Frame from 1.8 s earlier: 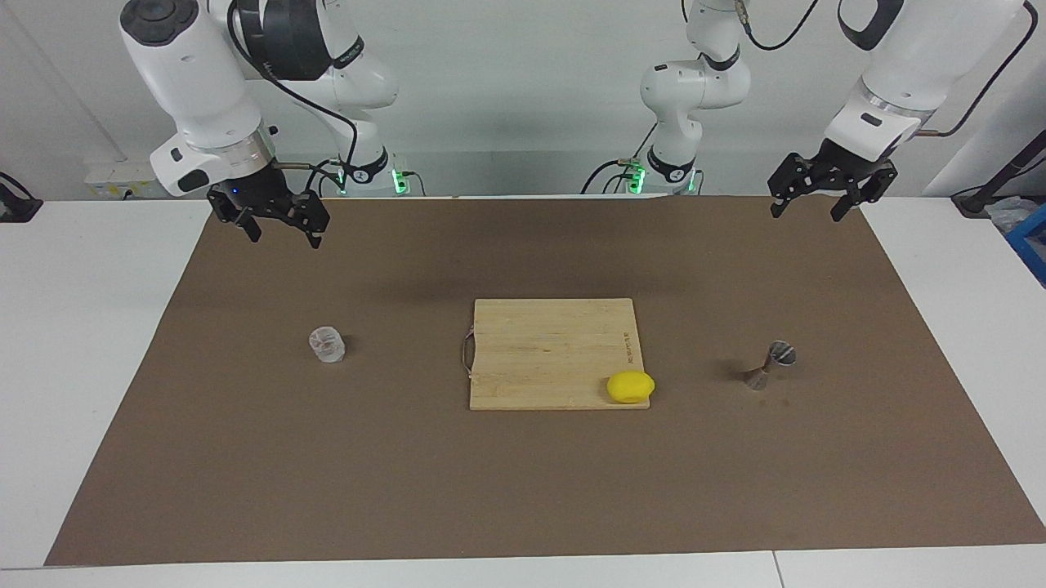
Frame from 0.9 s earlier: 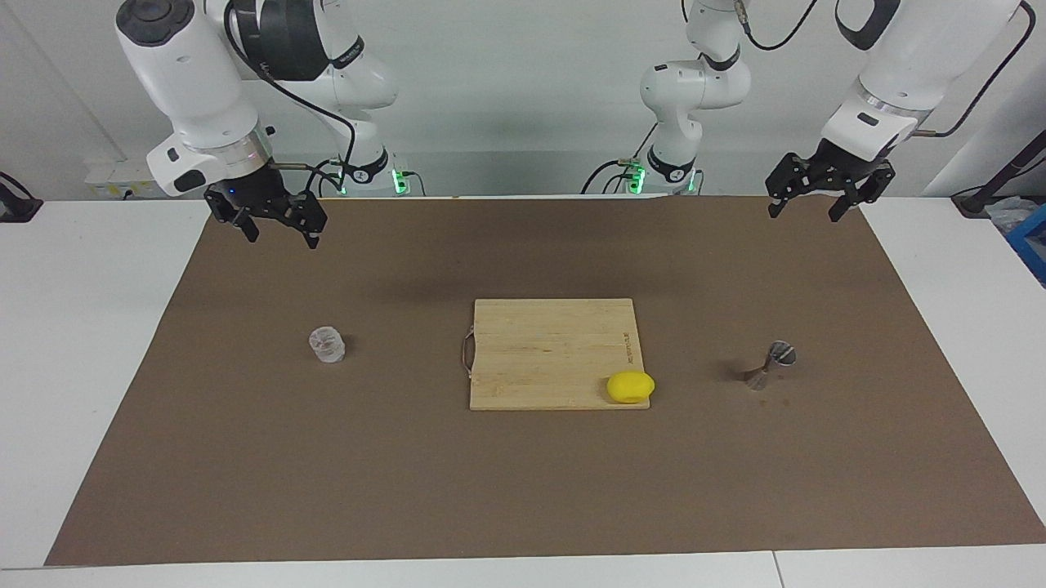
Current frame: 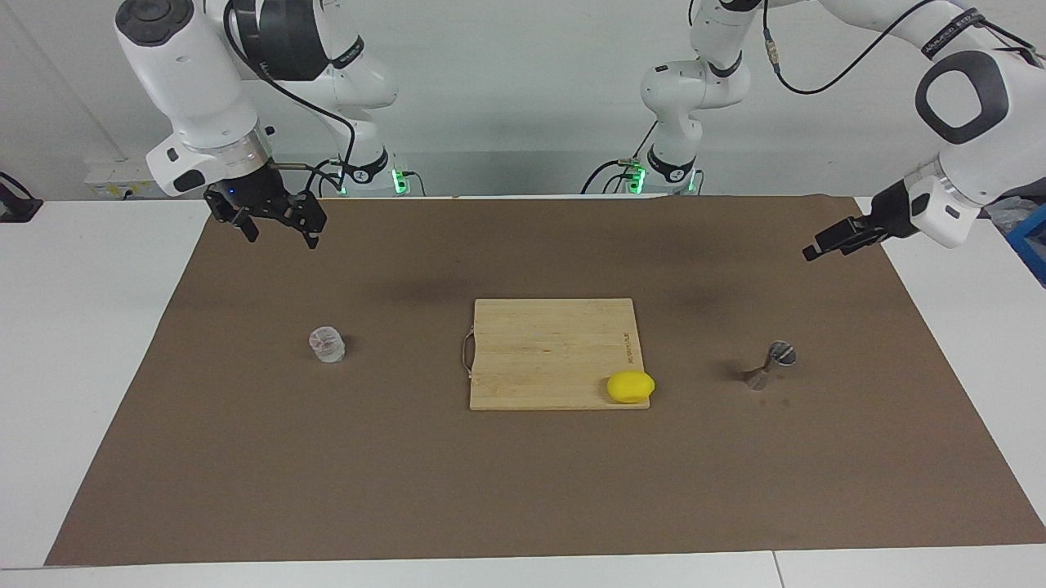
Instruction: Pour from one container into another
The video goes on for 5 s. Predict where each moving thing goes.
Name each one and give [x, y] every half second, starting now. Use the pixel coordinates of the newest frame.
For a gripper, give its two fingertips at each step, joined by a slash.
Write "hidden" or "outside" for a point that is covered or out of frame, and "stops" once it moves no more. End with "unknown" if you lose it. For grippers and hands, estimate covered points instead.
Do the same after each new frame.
metal jigger: [771, 366] [771, 366] [771, 366] [771, 366] [771, 366] [771, 366] [771, 366] [770, 366] [758, 365] [694, 361] [599, 368]
robot's left gripper: [810, 256]/[843, 250] [823, 295]/[817, 263] [838, 329]/[805, 291] [821, 357]/[787, 318] [813, 367]/[777, 329] [803, 374]/[767, 336] [799, 373]/[766, 340] [790, 369]/[771, 349] [792, 369]/[773, 348] [710, 358]/[696, 336] [610, 369]/[597, 346]

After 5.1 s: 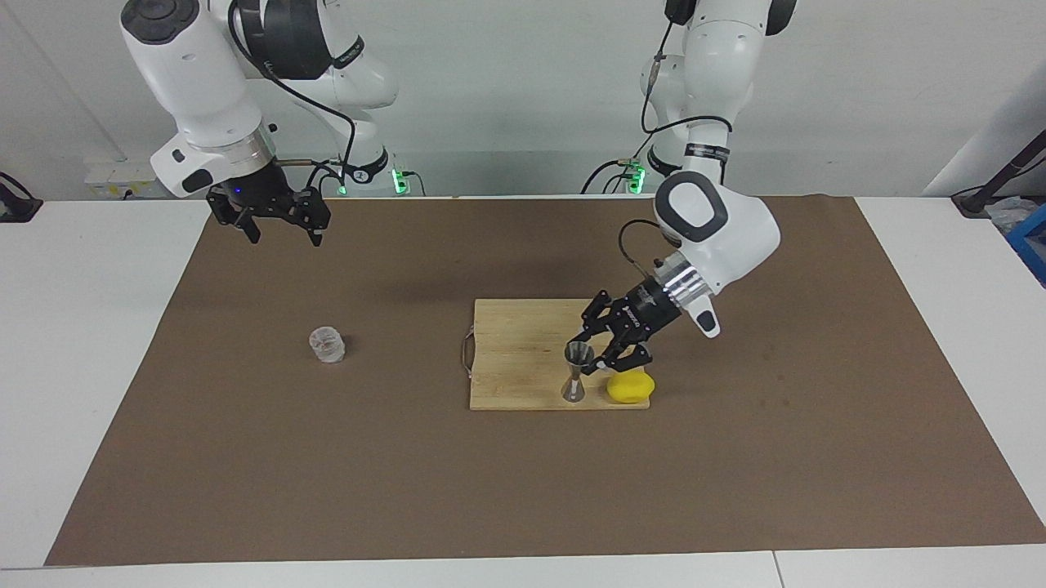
metal jigger: [575, 371] [527, 374] [517, 370] stops
robot's left gripper: [587, 373]/[574, 351] [535, 377]/[519, 356] [517, 372]/[504, 351] [518, 369]/[506, 348] [520, 367]/[507, 346] [523, 363]/[503, 322] [542, 328]/[531, 283] [666, 342]/[649, 299] [758, 362]/[738, 323] [754, 336]/[775, 307] [769, 267]/[820, 263]
robot's right gripper: [259, 239]/[316, 242] [259, 237]/[316, 240] [258, 236]/[315, 239] [258, 234]/[313, 241] [265, 228]/[310, 248] [271, 231]/[289, 265] [269, 267]/[265, 309] [280, 309]/[272, 352] [296, 322]/[290, 362] [310, 330]/[302, 369] [323, 329]/[315, 368]

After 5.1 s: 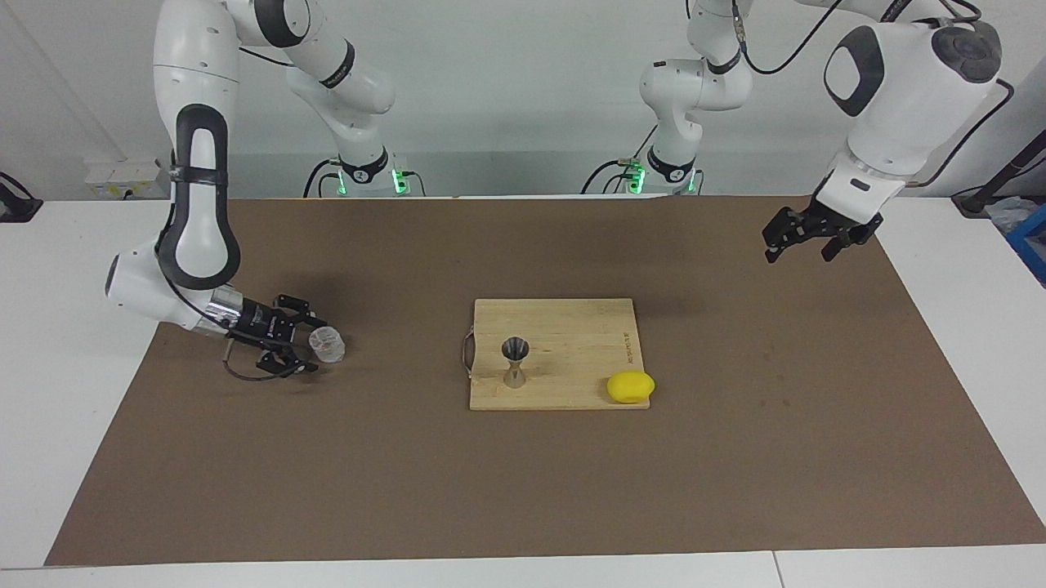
small clear glass: [327, 345] [327, 345] [329, 346] [345, 346] [364, 351] [416, 354] [465, 348] [484, 348] stops
robot's left gripper: [774, 256]/[826, 255] [781, 224]/[836, 227] [775, 222]/[830, 225] [771, 221]/[825, 221] [772, 214]/[826, 214] stops
robot's right gripper: [325, 328]/[317, 368] [329, 331]/[323, 366] [332, 339]/[327, 360] [351, 340]/[346, 362] [368, 344]/[362, 368] [412, 349]/[408, 374] [463, 343]/[463, 367] [478, 341]/[480, 364] stops

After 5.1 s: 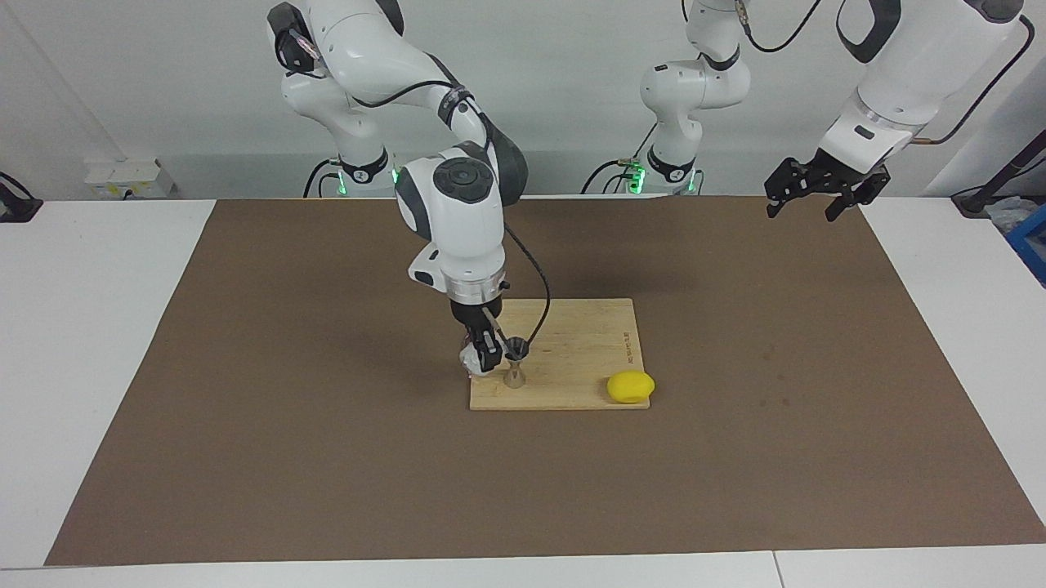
small clear glass: [481, 354] [482, 354] [485, 354] [482, 351] [484, 347] [486, 345] [476, 350] [459, 358] [412, 371] [362, 371] [339, 369]
robot's right gripper: [477, 348]/[486, 368] [480, 347]/[490, 367] [482, 345]/[493, 365] [478, 343]/[490, 363] [480, 338]/[492, 359] [484, 336]/[494, 357] [481, 340]/[488, 362] [461, 352]/[463, 376] [411, 364]/[411, 389] [362, 365]/[361, 388] [336, 359]/[334, 381]

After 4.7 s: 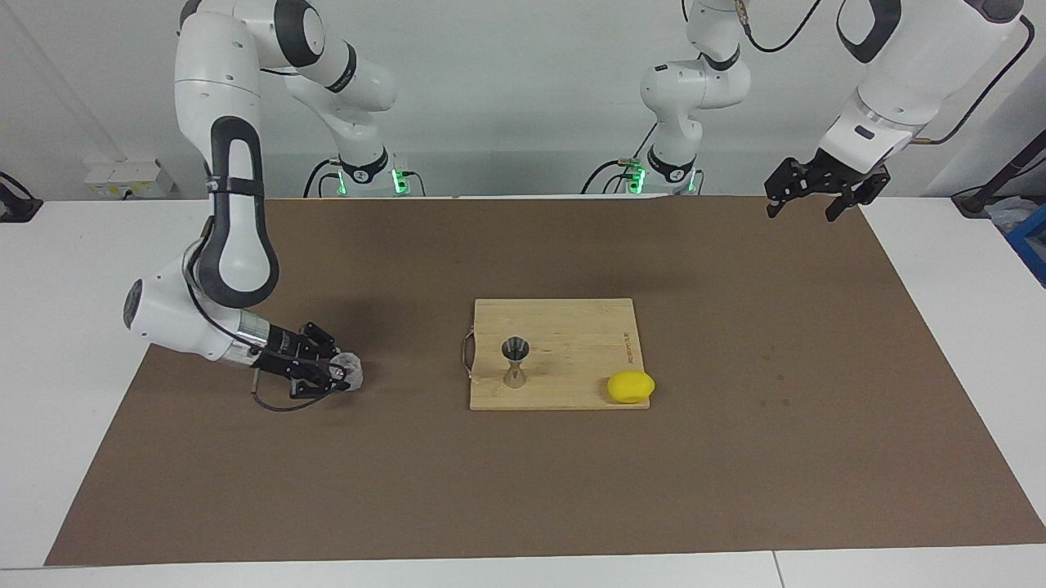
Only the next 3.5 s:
robot's right gripper: [349, 364]/[348, 386] [334, 357]/[332, 379] [317, 342]/[316, 380] [287, 323]/[300, 355] [286, 320]/[327, 334] [292, 292]/[341, 300] [251, 251]/[307, 260] [259, 233]/[317, 237]

